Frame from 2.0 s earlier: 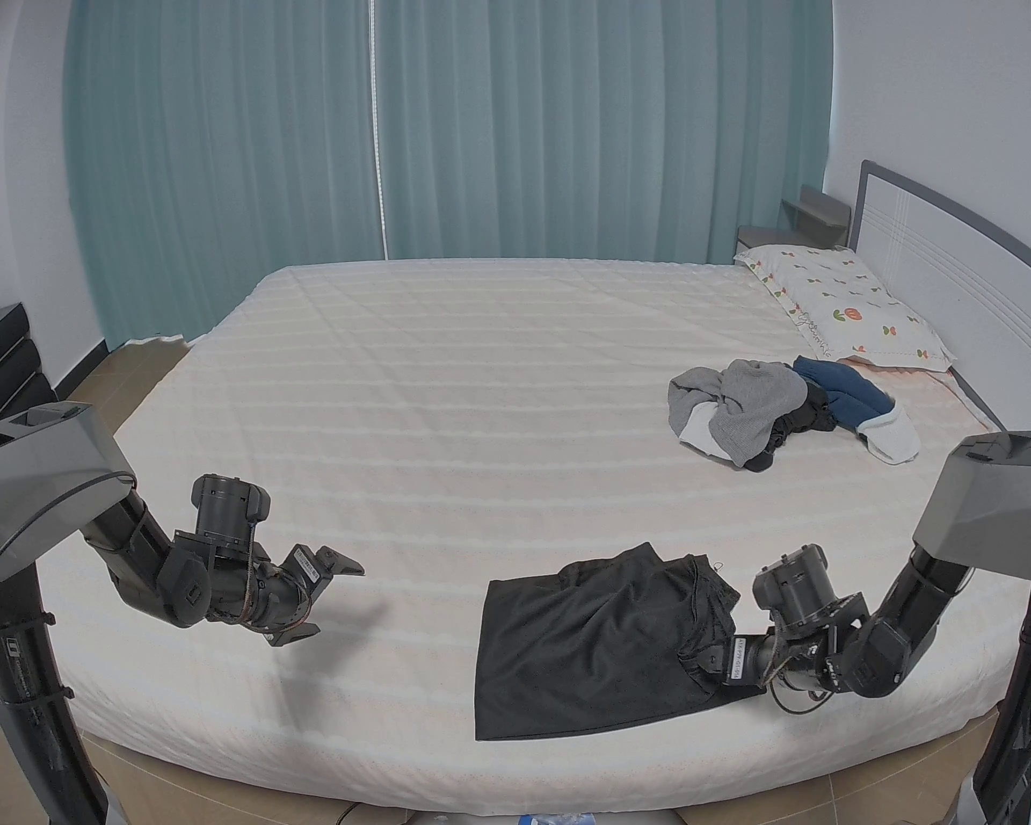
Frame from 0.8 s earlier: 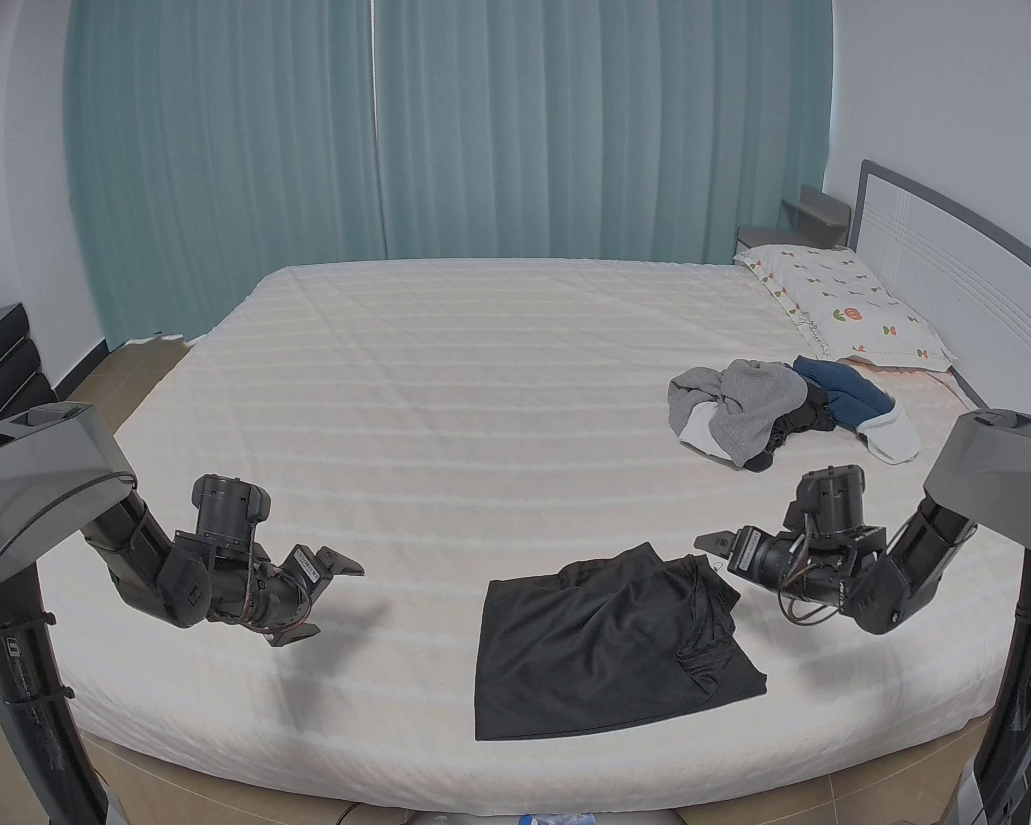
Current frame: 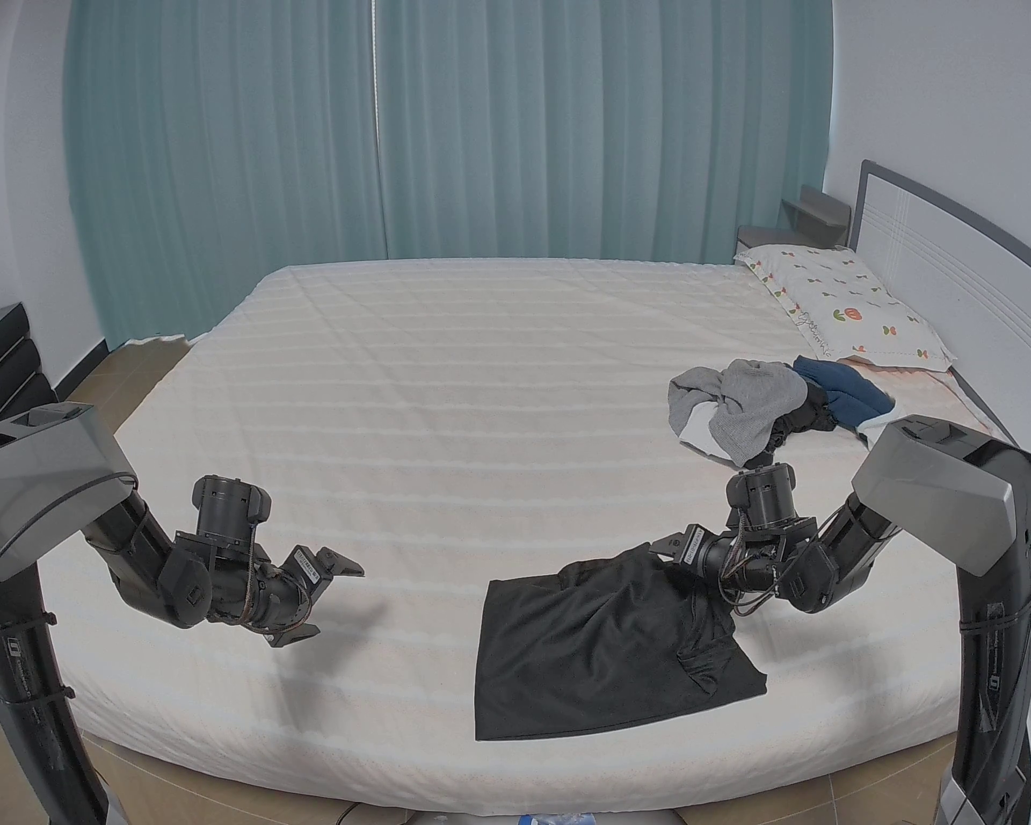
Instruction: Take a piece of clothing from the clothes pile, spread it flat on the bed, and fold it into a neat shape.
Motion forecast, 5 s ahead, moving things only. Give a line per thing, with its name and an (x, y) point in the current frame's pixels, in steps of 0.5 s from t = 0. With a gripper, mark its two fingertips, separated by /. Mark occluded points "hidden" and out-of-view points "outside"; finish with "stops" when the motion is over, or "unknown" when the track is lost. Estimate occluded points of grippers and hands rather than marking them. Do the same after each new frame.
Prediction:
robot's right gripper: (657, 540)/(699, 564) (712, 555)/(715, 557) (718, 551)/(730, 560) (677, 544)/(729, 584) (636, 602)/(693, 636) (709, 638)/(768, 660) (724, 637)/(777, 659) (756, 661)/(762, 663) (776, 677)/(779, 677) (776, 678)/(789, 680) (737, 577)/(783, 603)

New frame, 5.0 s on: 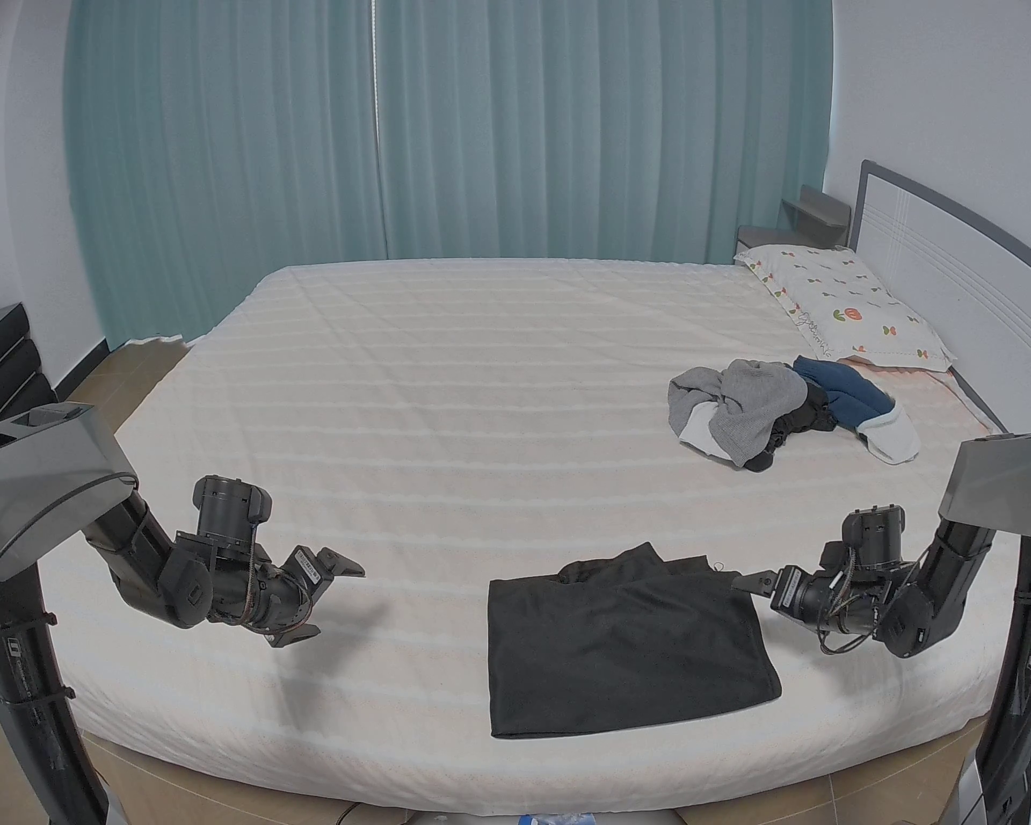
robot's left gripper: (319, 629)/(362, 574) (393, 600)/(446, 550) (465, 590)/(525, 550) (473, 592)/(522, 562) (484, 582)/(487, 580) (474, 579)/(477, 577) (470, 579)/(474, 577) (465, 583)/(479, 575) (444, 596)/(500, 558) (443, 613)/(500, 572) (441, 611)/(498, 570)
robot's right gripper: (737, 577)/(783, 603) (716, 558)/(757, 591) (706, 549)/(744, 585) (704, 554)/(735, 583) (721, 557)/(724, 560) (723, 542)/(725, 545) (717, 538)/(720, 540) (708, 538)/(717, 545) (710, 529)/(745, 563) (728, 574)/(761, 605) (732, 626)/(765, 637)

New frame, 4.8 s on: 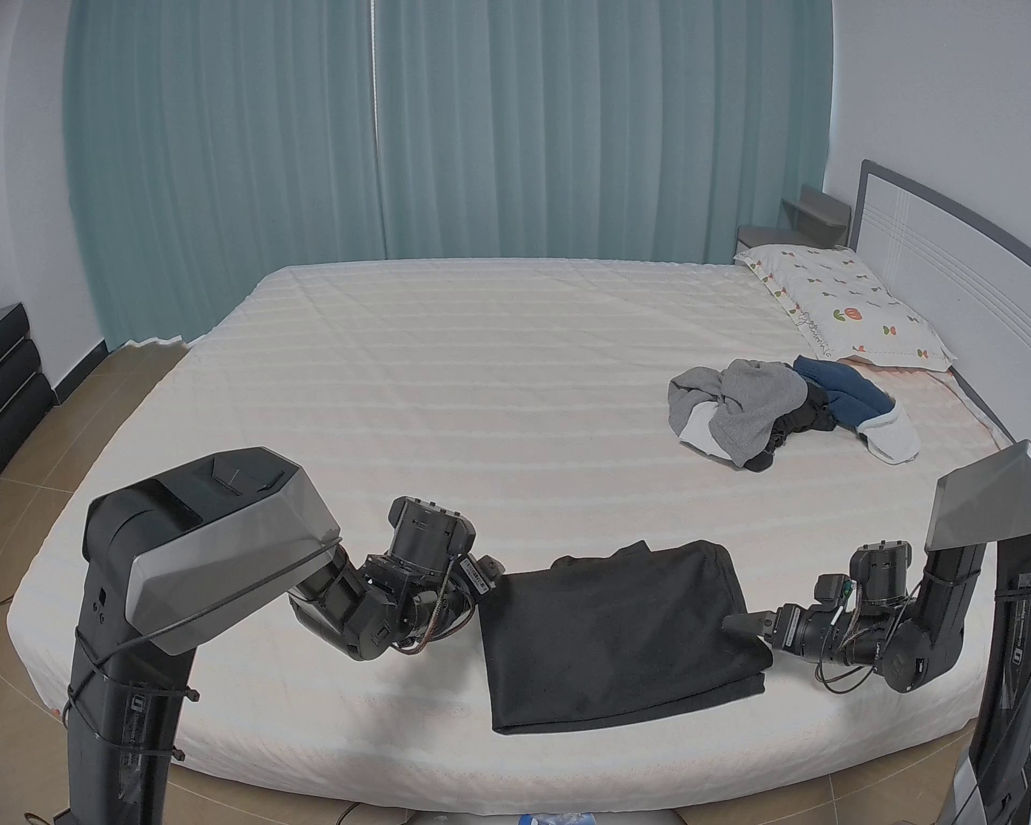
robot's left gripper: (441, 611)/(498, 570) (441, 610)/(498, 569) (441, 609)/(498, 568) (455, 619)/(518, 587) (468, 634)/(533, 609) (479, 642)/(546, 620) (508, 635)/(517, 632) (504, 633)/(509, 631) (496, 626)/(500, 624) (489, 625)/(494, 623) (487, 631)/(492, 629)
robot's right gripper: (727, 614)/(767, 630) (753, 652)/(756, 653) (745, 647)/(772, 650) (740, 616)/(781, 631) (737, 614)/(776, 631) (736, 613)/(775, 630) (735, 613)/(774, 630) (738, 606)/(776, 627) (740, 601)/(777, 623) stops

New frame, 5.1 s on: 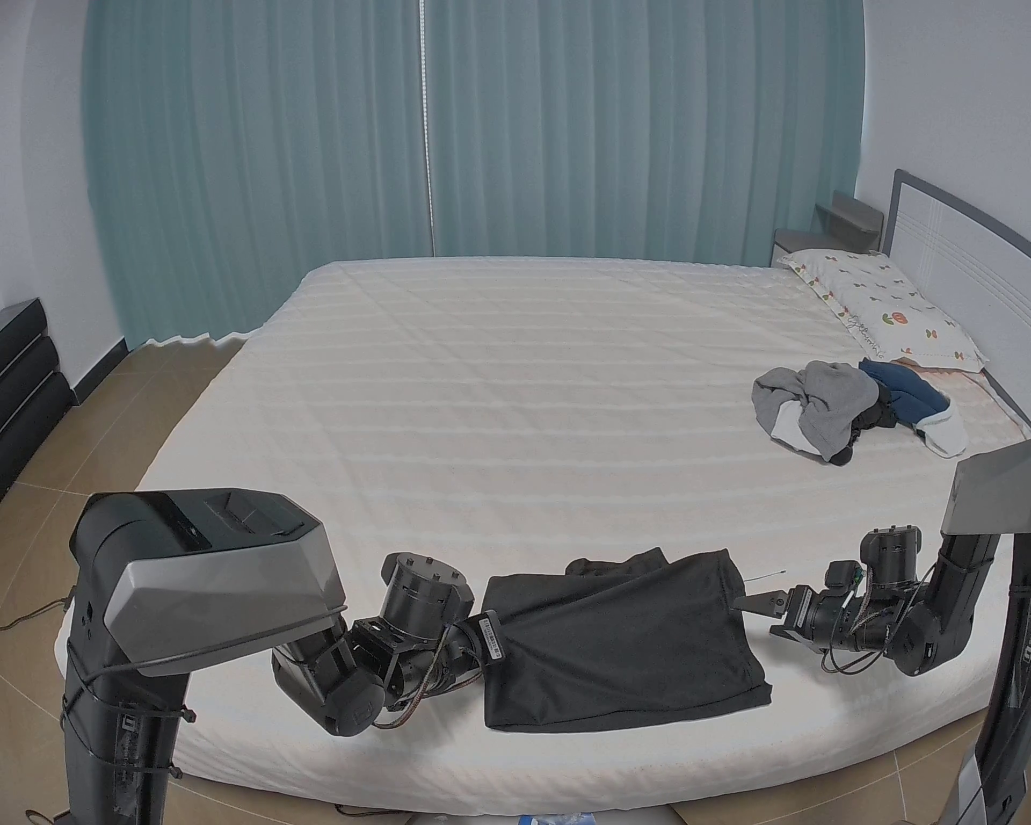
robot's left gripper: (487, 631)/(491, 630) (482, 640)/(487, 639) (489, 649)/(494, 648) (468, 638)/(538, 613) (491, 600)/(524, 584) (481, 590)/(484, 588) (460, 595)/(493, 577) (404, 566)/(468, 528) (283, 505)/(351, 458) (129, 519)/(201, 483) (16, 602)/(73, 589)
robot's right gripper: (737, 597)/(773, 622) (737, 597)/(773, 622) (737, 597)/(773, 622) (736, 596)/(772, 622) (736, 598)/(772, 623) (737, 596)/(773, 622) (742, 576)/(778, 601) (806, 536)/(849, 565) (896, 529)/(940, 543) (931, 670)/(980, 637) (964, 718)/(1015, 661)

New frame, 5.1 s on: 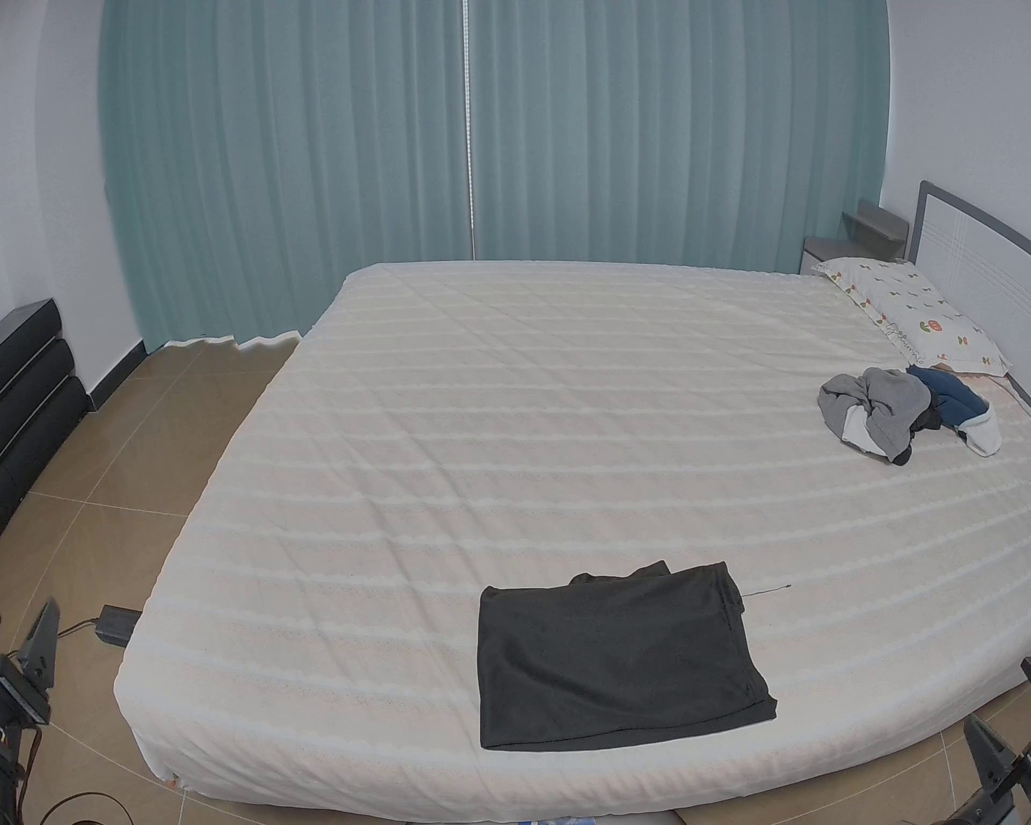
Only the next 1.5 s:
robot's left gripper: outside/(54, 604) outside/(15, 656) outside/(56, 680) (54, 684)/(124, 729)
robot's right gripper: (976, 706)/(1027, 655) (987, 703)/outside (995, 670)/outside (967, 695)/(1022, 657)

